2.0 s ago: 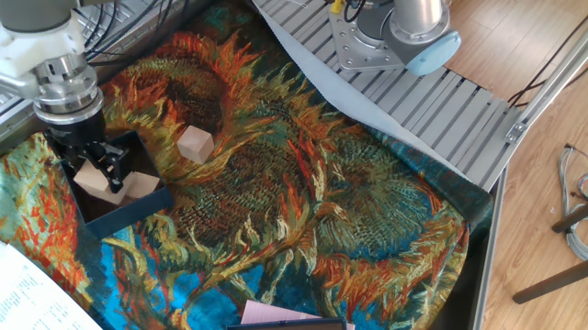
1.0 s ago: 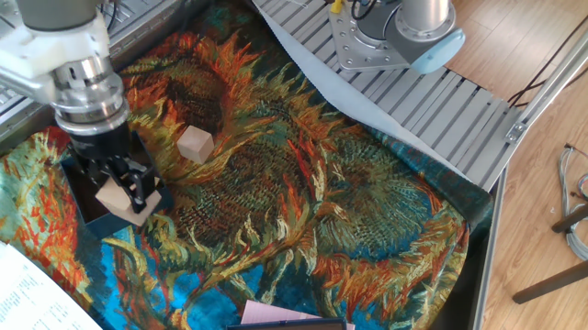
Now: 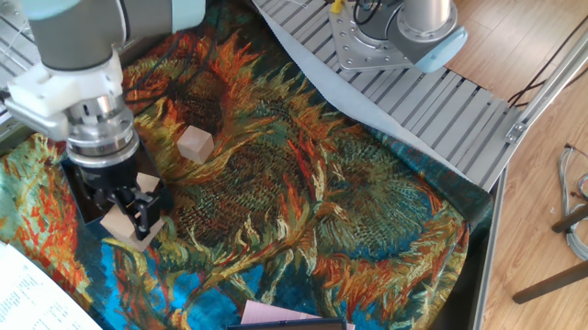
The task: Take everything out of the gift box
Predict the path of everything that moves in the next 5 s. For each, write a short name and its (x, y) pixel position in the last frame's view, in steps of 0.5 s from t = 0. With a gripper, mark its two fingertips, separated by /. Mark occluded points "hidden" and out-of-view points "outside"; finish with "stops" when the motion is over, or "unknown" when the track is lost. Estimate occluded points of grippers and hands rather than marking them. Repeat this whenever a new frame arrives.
large wooden block: (131, 225) (131, 227) (132, 231) (132, 236) stops
gripper: (140, 234)/(118, 222) (137, 237)/(118, 226) (142, 240)/(119, 228) (142, 248)/(118, 235) (143, 252)/(112, 236) (147, 248)/(108, 230) (147, 245)/(105, 229) (140, 233)/(105, 220) (132, 207)/(100, 196) (129, 188)/(100, 180) (135, 179)/(105, 171)

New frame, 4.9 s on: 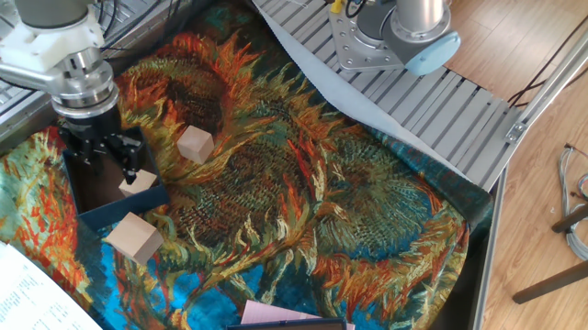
small wooden block: (138, 185) (138, 185) (137, 185) (137, 185) (134, 184) (131, 171) (138, 165) (150, 168) (160, 176) (170, 191) (174, 199)
gripper: (132, 180)/(103, 172) (142, 178)/(113, 170) (150, 184)/(121, 176) (150, 191)/(122, 182) (146, 193)/(125, 187) (142, 183)/(122, 177) (139, 167)/(122, 161) (152, 170)/(138, 163) (161, 178)/(148, 171) (170, 193)/(158, 185) (172, 202)/(161, 195)

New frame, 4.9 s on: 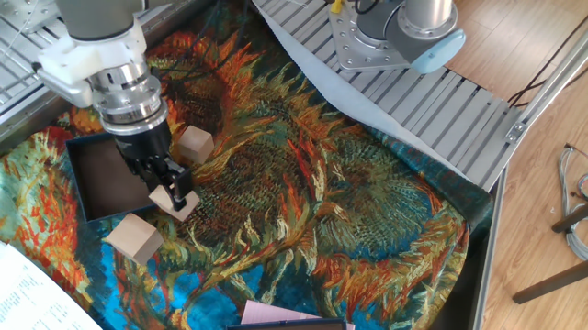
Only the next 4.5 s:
small wooden block: (175, 200) (171, 198) (165, 193) (159, 188) (156, 185) (158, 187) (162, 204) (164, 213) stops
dark blue gift box: (116, 177) (110, 179) (107, 179) (104, 178) (96, 175) (94, 173) (70, 162) (59, 156) stops
gripper: (172, 201)/(161, 194) (171, 202)/(160, 195) (167, 198)/(156, 192) (162, 195)/(151, 189) (158, 191)/(147, 186) (156, 190)/(141, 182) (162, 190)/(132, 176) (155, 183)/(127, 171) (138, 176)/(133, 175) (130, 172)/(129, 171)

